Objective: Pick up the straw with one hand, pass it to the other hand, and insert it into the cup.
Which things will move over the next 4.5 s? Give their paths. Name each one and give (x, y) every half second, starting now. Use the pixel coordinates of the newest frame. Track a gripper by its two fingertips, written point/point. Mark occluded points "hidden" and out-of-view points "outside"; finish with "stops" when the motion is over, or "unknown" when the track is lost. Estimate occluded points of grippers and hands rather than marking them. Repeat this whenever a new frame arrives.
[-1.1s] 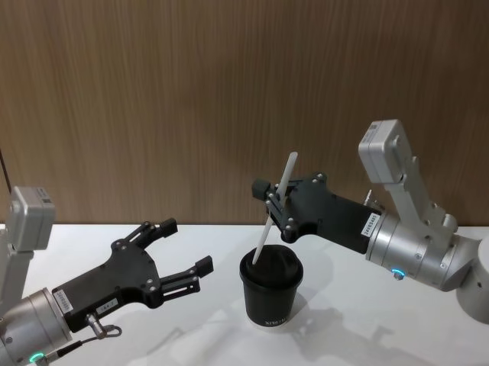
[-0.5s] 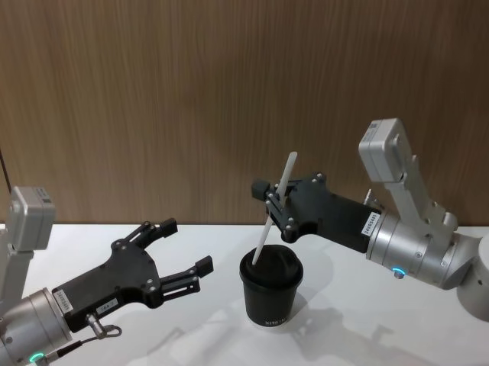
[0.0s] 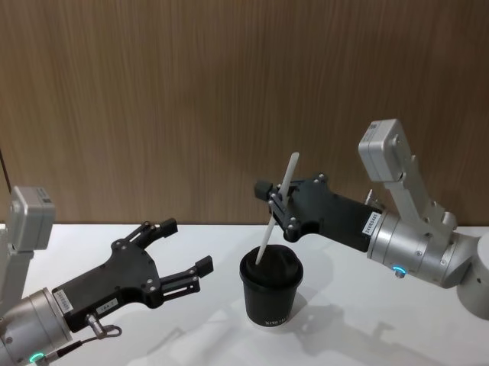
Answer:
white straw: (277, 209) (276, 211) (273, 213) (268, 234) (261, 259) (263, 258) (278, 247) (291, 241) stops
black lidded cup: (271, 284) (271, 284) (271, 284) (271, 284) (271, 284) (272, 284) (285, 272) (296, 263) stops
robot's left gripper: (176, 221)/(210, 259) (176, 221)/(210, 259) (176, 221)/(210, 259) (176, 221)/(210, 259) (176, 221)/(210, 259) (176, 221)/(210, 259) (183, 204)/(219, 242) (194, 177)/(233, 214) (199, 171)/(238, 209) (201, 170)/(240, 208)
robot's right gripper: (257, 185)/(258, 184) (257, 187)/(258, 186) (255, 189)/(256, 188) (245, 197)/(257, 179) (238, 207)/(263, 170) (249, 197)/(283, 160) (274, 181)/(314, 152) (302, 173)/(348, 152) (300, 172)/(347, 151) (286, 172)/(331, 148)

